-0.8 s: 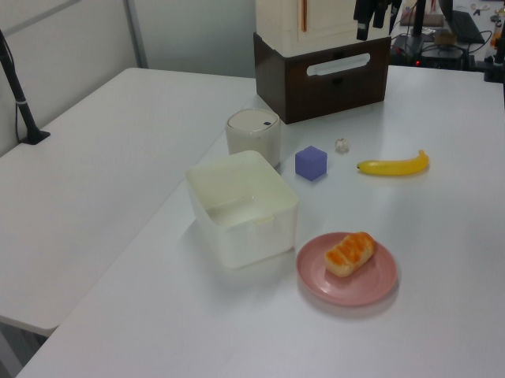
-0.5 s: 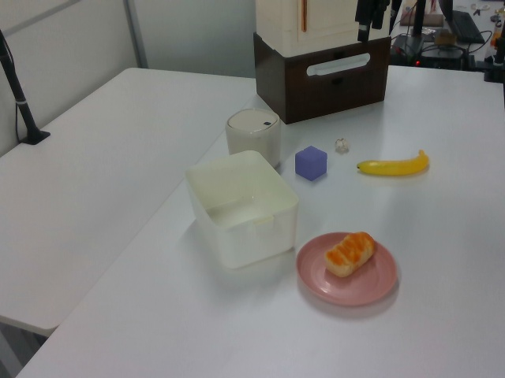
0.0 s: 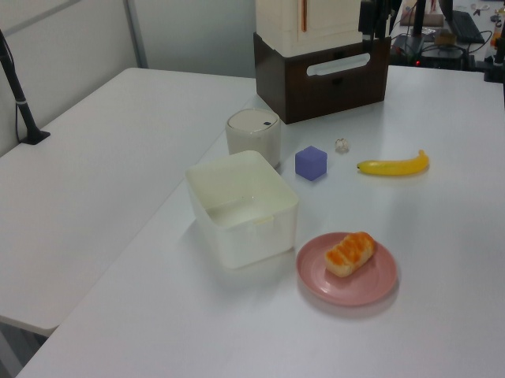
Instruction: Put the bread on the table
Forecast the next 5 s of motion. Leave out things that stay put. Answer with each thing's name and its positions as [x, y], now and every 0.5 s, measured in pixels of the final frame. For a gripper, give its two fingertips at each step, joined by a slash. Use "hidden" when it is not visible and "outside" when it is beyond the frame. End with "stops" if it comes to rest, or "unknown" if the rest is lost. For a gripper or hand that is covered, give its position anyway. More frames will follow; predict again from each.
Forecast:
toasted bread piece: [350, 254] [350, 254] [350, 254] [350, 254] [350, 254] [350, 254] [349, 254] [348, 253] [349, 243] [359, 203] [364, 184]
gripper: [380, 40]/[368, 53] [382, 57]/[373, 70] [365, 117]/[362, 135] [369, 165]/[364, 192] [368, 198]/[362, 230] [362, 226]/[359, 262] [358, 233]/[355, 268] [350, 244]/[348, 259] [348, 249]/[348, 252] [362, 191]/[362, 193] [364, 161]/[364, 163]

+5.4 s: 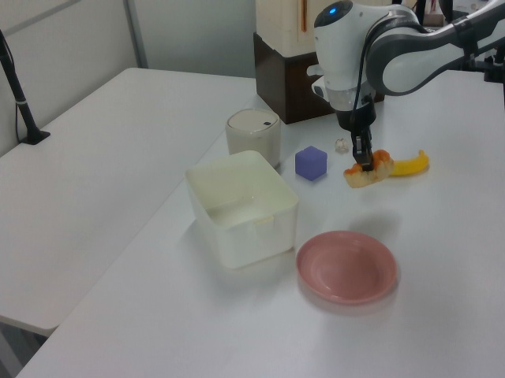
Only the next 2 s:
toasted bread piece: [368, 169] [413, 225] [427, 238] stops
gripper: [369, 163]/[369, 169] [369, 117]/[364, 142] [385, 50]/[370, 66] [389, 28]/[371, 41] [369, 24]/[351, 34]

